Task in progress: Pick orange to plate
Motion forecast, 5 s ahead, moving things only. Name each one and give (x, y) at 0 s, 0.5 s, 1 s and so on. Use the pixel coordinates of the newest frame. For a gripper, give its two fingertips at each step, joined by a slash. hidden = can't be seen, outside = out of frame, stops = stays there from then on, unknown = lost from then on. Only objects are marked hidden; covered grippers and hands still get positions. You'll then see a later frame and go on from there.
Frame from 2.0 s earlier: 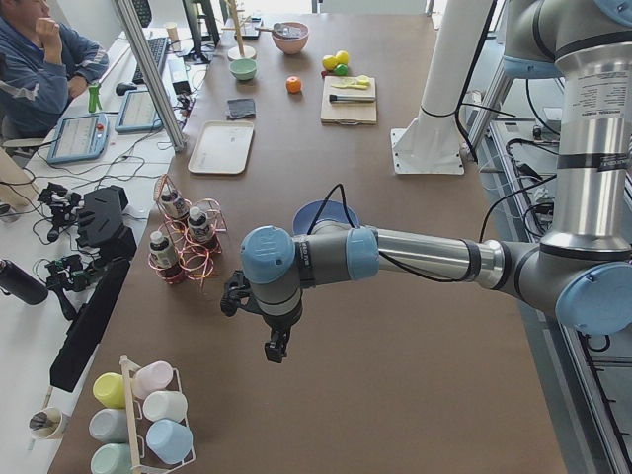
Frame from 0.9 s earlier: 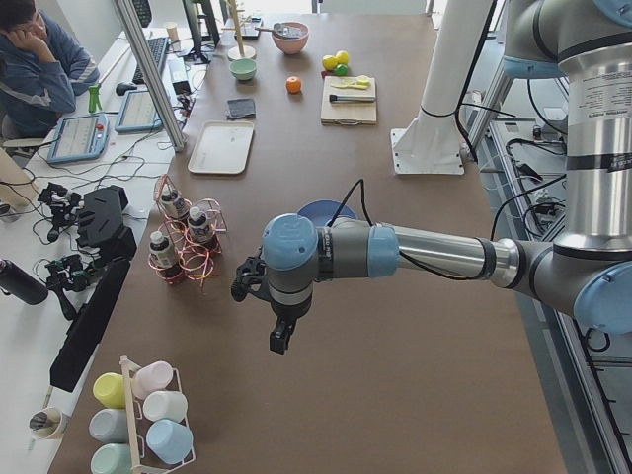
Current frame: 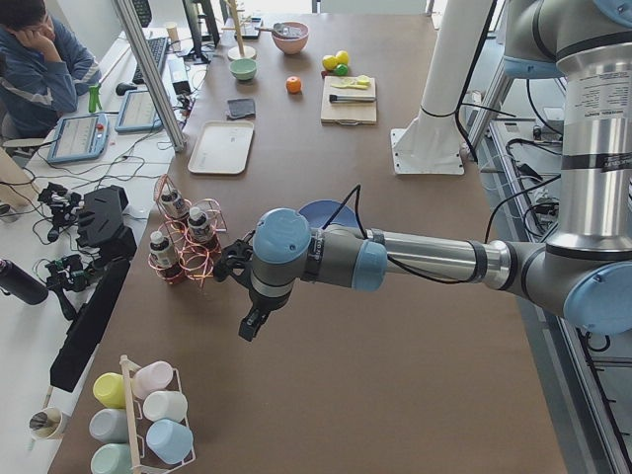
blue plate: (326, 226) (326, 226) (326, 226) (326, 226) (326, 226) (324, 221) (319, 208) (314, 196) (307, 176) (298, 151) (297, 147)
robot's left gripper: (253, 333)/(275, 301) (270, 304)/(285, 273) (295, 292)/(303, 263) (310, 274)/(314, 248) (318, 265)/(321, 241) (321, 259)/(322, 247) (322, 254)/(322, 249) (318, 234)/(318, 232) (301, 182)/(301, 181) (297, 164)/(297, 163) (294, 165)/(294, 162)
robot's right gripper: (317, 0)/outside (313, 0)/outside (311, 7)/outside (309, 20)/(310, 12) stops

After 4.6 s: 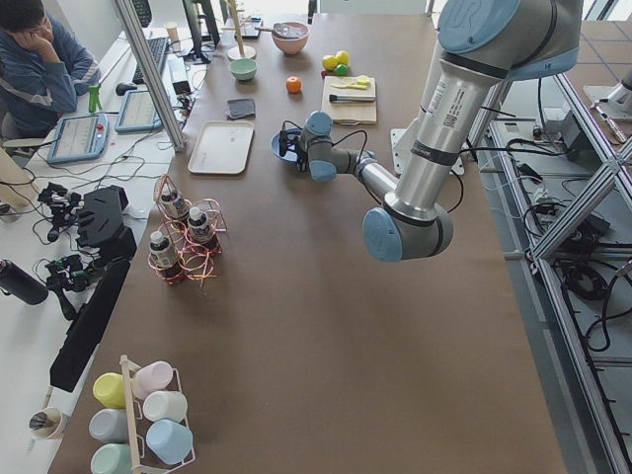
robot's left gripper: (296, 164)/(296, 163) (293, 166)/(293, 161) (276, 192)/(278, 169) (247, 254)/(257, 229) (239, 307)/(255, 276) (263, 339)/(275, 306) (268, 346)/(280, 311) stops
robot's right gripper: (308, 22)/(309, 15) (308, 22)/(309, 15) (303, 25)/(303, 18) (301, 32)/(300, 25) (296, 42)/(297, 34) (291, 62)/(293, 53) (285, 78)/(287, 68) (288, 85)/(290, 74) (291, 88)/(292, 77) (292, 90)/(292, 80) (287, 92)/(289, 84)

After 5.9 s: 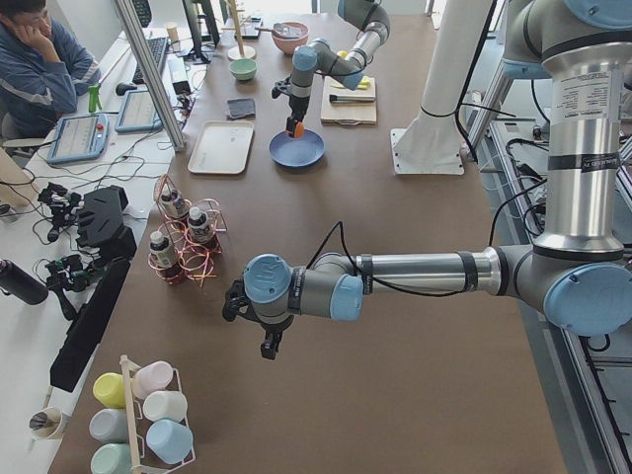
orange: (295, 129) (299, 139) (301, 144) stops
robot's left gripper: (275, 350)/(286, 315) (277, 351)/(287, 316) (277, 351)/(288, 316) (278, 353)/(288, 318) (282, 355)/(291, 320) (282, 352)/(292, 317) (282, 351)/(292, 316) (281, 348)/(291, 313) (282, 346)/(292, 311) (289, 352)/(298, 316) (297, 360)/(305, 324)
robot's right gripper: (291, 137)/(298, 128) (297, 149)/(304, 139) (296, 149)/(302, 136) (275, 123)/(282, 110) (263, 66)/(266, 53) (282, 28)/(280, 17) (300, 20)/(299, 10) (307, 19)/(308, 9) stops

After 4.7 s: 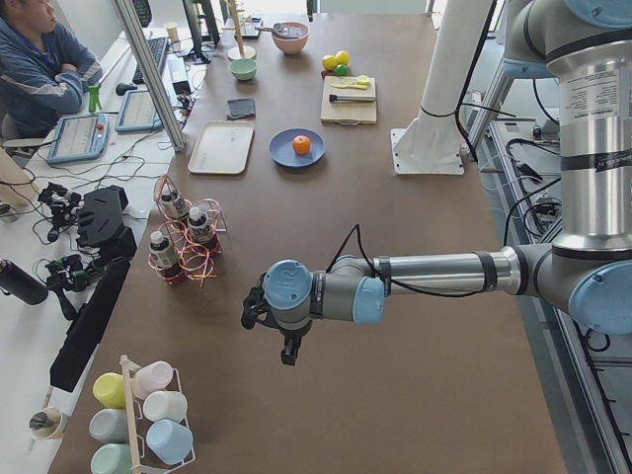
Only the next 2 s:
robot's left gripper: (293, 355)/(302, 320) (298, 362)/(305, 326) (296, 370)/(304, 334) stops

